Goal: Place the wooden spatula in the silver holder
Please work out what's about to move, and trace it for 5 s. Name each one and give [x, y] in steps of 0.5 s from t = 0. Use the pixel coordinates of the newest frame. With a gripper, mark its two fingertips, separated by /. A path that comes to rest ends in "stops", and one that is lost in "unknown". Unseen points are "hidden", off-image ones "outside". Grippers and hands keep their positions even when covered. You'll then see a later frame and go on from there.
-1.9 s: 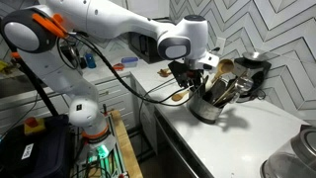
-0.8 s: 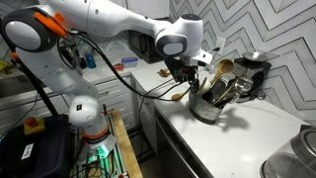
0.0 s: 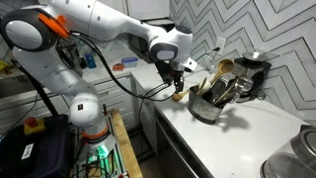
gripper: [177, 93]/[171, 83] [177, 98]/[170, 88] [177, 100]/[170, 92] [179, 101]/[170, 94] [178, 100]/[170, 95] [178, 100]/[172, 96] [180, 97]/[173, 93] [182, 90]/[173, 85] [184, 89]/[175, 84] [187, 91]/[178, 86] [188, 92]/[181, 89]

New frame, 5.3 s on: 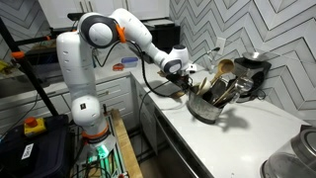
wooden spatula: [185, 92] [185, 91] [180, 82] [175, 70] [176, 66] [178, 58] [182, 54] [189, 56] [197, 58] [201, 63] [201, 77]
gripper: [187, 92]/[184, 90] [186, 92]/[184, 90] [182, 82]/[179, 81] [177, 69]/[174, 69] [180, 67]/[177, 68] [184, 59]/[181, 61] [188, 57]/[184, 60] [193, 56]/[189, 59] [200, 58]/[197, 60] [203, 64]/[201, 66] [203, 65]/[200, 69]

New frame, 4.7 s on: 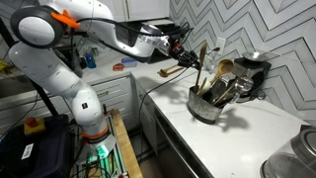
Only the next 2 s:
wooden spatula: [201, 65] [200, 83] [197, 85] stops
gripper: [202, 66]/[200, 68] [203, 63]/[198, 69] [201, 54]/[191, 64] [197, 49]/[180, 58] [190, 51]/[171, 58]

